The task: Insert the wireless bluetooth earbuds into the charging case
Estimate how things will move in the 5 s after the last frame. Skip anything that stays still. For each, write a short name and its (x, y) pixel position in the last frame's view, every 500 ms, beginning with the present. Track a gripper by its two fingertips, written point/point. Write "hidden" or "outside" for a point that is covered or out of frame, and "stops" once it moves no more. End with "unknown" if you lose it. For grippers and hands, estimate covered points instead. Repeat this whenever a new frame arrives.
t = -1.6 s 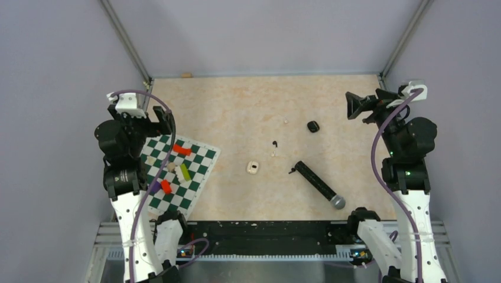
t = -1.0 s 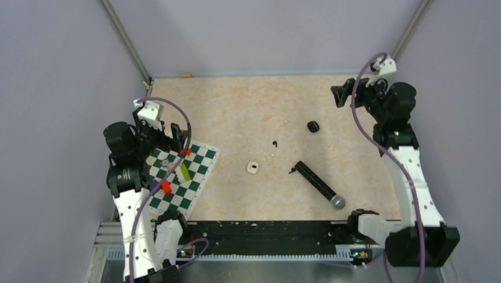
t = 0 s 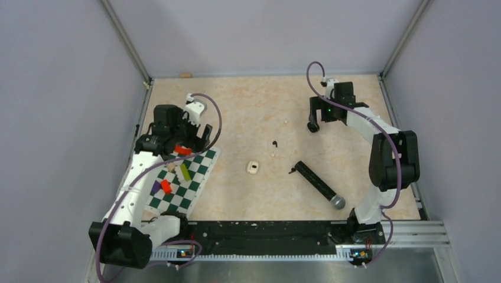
black charging case: (313, 127) (313, 127) (313, 127) (312, 127) (309, 125) (294, 112) (286, 121) (285, 127) stops
robot's left gripper: (189, 131)/(209, 142) (194, 135)/(212, 148) (195, 136)/(213, 148) (195, 135)/(213, 147) (195, 136)/(214, 148) (195, 122)/(214, 135) (239, 102)/(251, 119) (273, 116)/(281, 126) (277, 120)/(284, 129) (280, 124)/(285, 130) (283, 127)/(285, 130)
robot's right gripper: (310, 119)/(329, 116) (310, 125)/(327, 122) (305, 131)/(321, 127) (306, 132)/(320, 128) (308, 131)/(316, 128) (298, 117)/(305, 112) (285, 126)/(291, 117) (283, 135)/(288, 124) stops

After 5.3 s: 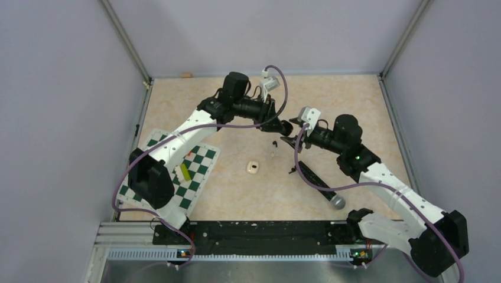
black charging case: (286, 127) (273, 132) (269, 145) (270, 145) (274, 151) (273, 152) (273, 152) (275, 147) stops
robot's left gripper: (283, 127)/(286, 130) (272, 131)/(274, 135) (265, 143)/(265, 147) (269, 144)/(269, 148) (272, 150)/(272, 154) (273, 150)/(273, 154) (273, 148)/(273, 156) (273, 144)/(274, 155) (274, 148)/(275, 155) stops
robot's right gripper: (281, 136)/(289, 120) (292, 135)/(299, 112) (286, 153)/(285, 135) (280, 159)/(277, 146) (278, 157)/(276, 145) (278, 154)/(277, 151) (278, 154)/(278, 150) (278, 149)/(279, 145) stops

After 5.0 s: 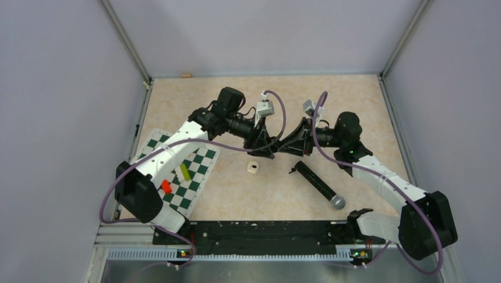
black charging case: (275, 145) (275, 150) (275, 154) (275, 155) stops
robot's left gripper: (274, 148)/(274, 157) (272, 148)/(273, 159) (274, 152)/(274, 162) (274, 152)/(274, 164) (274, 153)/(274, 166) (275, 155)/(275, 163) stops
robot's right gripper: (277, 147)/(277, 144) (279, 151)/(279, 148) (279, 154)/(279, 150) (280, 154)/(279, 151) (280, 157)/(279, 153) (279, 157)/(279, 154) (280, 157)/(279, 152) (280, 151)/(281, 141) (279, 159)/(279, 147) (278, 162)/(277, 155) (278, 160)/(277, 157)

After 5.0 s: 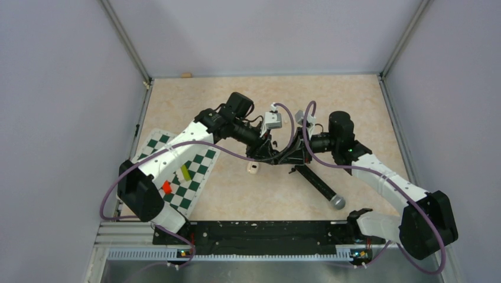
black charging case: (276, 158) (276, 156) (276, 155) (276, 153) (276, 153) (272, 150) (262, 145) (250, 145) (240, 150) (239, 152) (239, 154)
robot's left gripper: (274, 157)/(274, 163) (274, 157)/(274, 163) (274, 156)/(274, 162) (274, 155)/(274, 160) (274, 155)/(274, 160) (271, 154)/(271, 159) (270, 154)/(271, 159) (245, 150)/(247, 156) (236, 156)/(238, 161) stops
robot's right gripper: (278, 160)/(277, 157) (278, 158)/(277, 155) (278, 156)/(278, 153) (279, 155)/(278, 152) (282, 155)/(282, 144) (283, 144)/(287, 132) (286, 137)/(293, 124) (283, 131)/(291, 124) (271, 143)/(278, 136) (272, 146)/(277, 141) (273, 145)/(275, 143)

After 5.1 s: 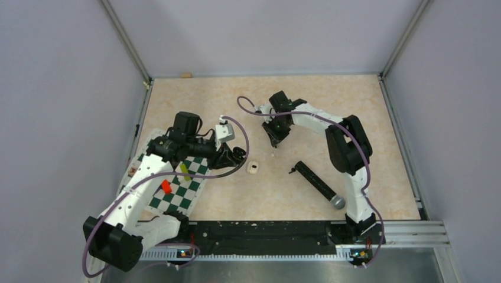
black charging case: (239, 154) (239, 147) (246, 121) (256, 126) stops
black earbud: (275, 145) (275, 137) (279, 112) (274, 123) (269, 127) (265, 128) (263, 129) (262, 129) (262, 128) hidden hidden
robot's left gripper: (235, 159)/(237, 164) (237, 153)/(239, 158) (245, 124)/(247, 129) (257, 130)/(259, 134) (259, 136)/(260, 140) (259, 137)/(260, 140) (258, 136)/(259, 140) stops
robot's right gripper: (273, 145)/(275, 144) (274, 138)/(275, 136) (280, 110)/(282, 107) (274, 122)/(276, 119) (269, 127)/(271, 124) (265, 128)/(267, 125) stops

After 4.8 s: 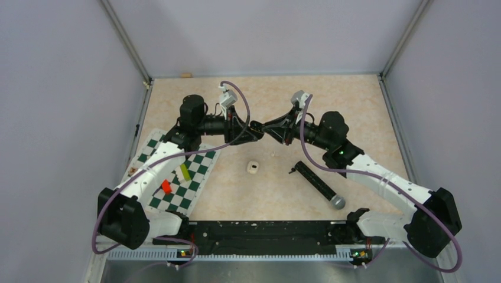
black charging case: (256, 128) (256, 127) (256, 127) (252, 128) (244, 132) (242, 135) (242, 138) stops
robot's left gripper: (256, 134)/(257, 137) (256, 133)/(257, 136) (256, 132)/(257, 136) (254, 135)/(253, 140) (246, 135)/(245, 141) (245, 139)/(245, 145) stops
robot's right gripper: (262, 127)/(264, 124) (259, 133)/(263, 125) (256, 130)/(262, 115) (261, 130)/(266, 106) (257, 125)/(265, 101) (252, 138)/(259, 113) (252, 143)/(258, 119) (249, 138)/(257, 115) (244, 139)/(254, 116) (245, 133)/(255, 107) (280, 146)/(286, 124)

